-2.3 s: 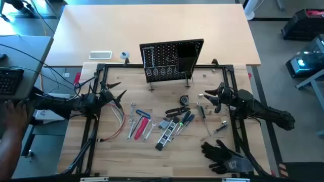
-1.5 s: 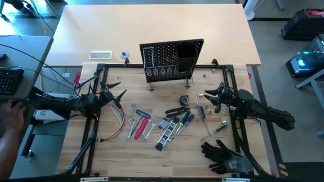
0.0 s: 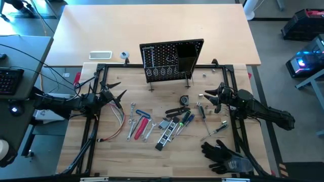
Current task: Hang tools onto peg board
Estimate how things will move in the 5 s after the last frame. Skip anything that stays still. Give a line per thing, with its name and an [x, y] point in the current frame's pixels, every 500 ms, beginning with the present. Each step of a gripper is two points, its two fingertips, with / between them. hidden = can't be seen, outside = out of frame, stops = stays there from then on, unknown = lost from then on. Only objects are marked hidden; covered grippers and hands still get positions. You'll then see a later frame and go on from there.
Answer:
robot's left gripper: [122, 83]/[127, 90] [122, 83]/[127, 90] [122, 83]/[127, 90] [122, 83]/[127, 90] [122, 83]/[127, 90] [122, 83]/[127, 90] [122, 83]/[127, 90] [120, 80]/[125, 86] [108, 76]/[111, 85] [125, 78]/[128, 88] [144, 95]/[145, 104]

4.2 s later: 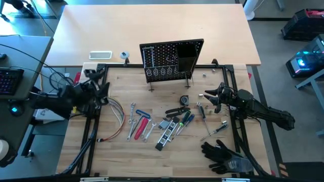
robot's left gripper: [108, 73]/[112, 83] [128, 88]/[130, 97] [137, 85]/[140, 94] [132, 72]/[137, 84] [142, 58]/[148, 69] [141, 73]/[143, 82] [138, 94]/[140, 102] [142, 107]/[144, 114] [142, 117]/[144, 124] [141, 119]/[144, 126] [142, 120]/[145, 125]

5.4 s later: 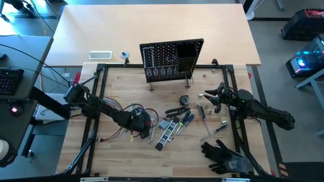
red utility knife: [143, 127] [144, 123] [154, 101] [166, 81] [180, 64] [186, 53] [186, 50] [182, 53] [180, 56] stops
robot's left gripper: [143, 121]/[145, 124] [148, 116]/[150, 119] [161, 95]/[162, 99] [172, 74]/[173, 80] [185, 58]/[187, 64] [190, 47]/[193, 53] [188, 45]/[192, 51] [186, 43]/[191, 50] [186, 48]/[191, 56] [185, 74]/[188, 83] [175, 99]/[174, 107]

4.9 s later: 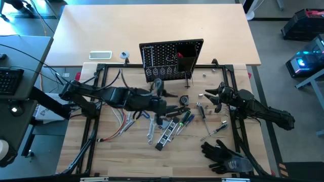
green and black screwdriver: [182, 123] [182, 123] [182, 123] [182, 123] [182, 125] [182, 126] [181, 128] [178, 127] [176, 123] [172, 122] [168, 121]
blue-handled screwdriver: [187, 123] [187, 123] [187, 123] [187, 123] [187, 123] [187, 123] [187, 126] [186, 130] stops
robot's left gripper: [177, 97]/[176, 105] [169, 103]/[169, 110] [167, 103]/[167, 109] [166, 103]/[166, 110] [166, 104]/[166, 110] [166, 104]/[166, 110] [166, 104]/[167, 110] [167, 104]/[167, 111] [168, 109]/[168, 116] [172, 111]/[172, 117] [173, 111]/[173, 117]
robot's right gripper: [204, 94]/[205, 91] [204, 102]/[203, 98] [199, 104]/[198, 100] [190, 108]/[189, 104] [188, 113]/[186, 109] [189, 118]/[186, 113] [188, 123]/[185, 118] [189, 123]/[186, 119] [187, 119]/[186, 116] [182, 114]/[181, 110] [177, 112]/[175, 109]

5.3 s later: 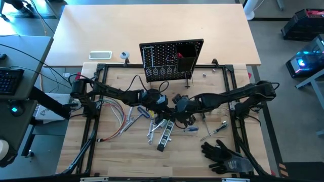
green and black screwdriver: [166, 120] [158, 119] [159, 116] [161, 114] [168, 108] [164, 98] [159, 95] [160, 95] [164, 96] [166, 98] [166, 99]
robot's left gripper: [172, 113]/[172, 118] [172, 113]/[173, 118] [173, 114]/[173, 117] [174, 114]/[174, 116] [179, 109]/[178, 112] [174, 97]/[174, 101] [170, 94]/[170, 98] [173, 94]/[172, 98] [178, 97]/[177, 101] stops
robot's right gripper: [175, 113]/[173, 110] [168, 111]/[166, 109] [169, 112]/[167, 109] [175, 108]/[173, 99] [186, 110]/[186, 101] [183, 117]/[182, 106] [191, 116]/[188, 105] [190, 104]/[190, 93] [174, 106]/[174, 95] [168, 106]/[167, 97] [167, 102]/[167, 99]

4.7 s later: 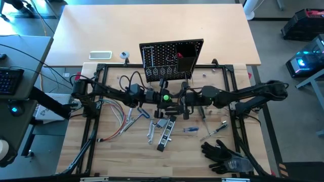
green and black screwdriver: [166, 99] [166, 99] [169, 99] [170, 98] [171, 98] [169, 89] [167, 78] [169, 75] [172, 72] [172, 71] [172, 68]
robot's left gripper: [179, 99]/[178, 103] [179, 99]/[178, 103] [176, 94]/[174, 104] [175, 95]/[174, 102] [174, 96]/[174, 101] [171, 87]/[171, 92] [167, 74]/[169, 79] [172, 70]/[174, 75] [173, 67]/[175, 71] [174, 67]/[176, 71] [173, 63]/[175, 67]
robot's right gripper: [167, 104]/[167, 98] [167, 103]/[167, 99] [172, 102]/[172, 98] [172, 101]/[172, 97] [172, 101]/[172, 97] [173, 98]/[175, 90] [174, 99]/[176, 92] [176, 104]/[178, 97] stops

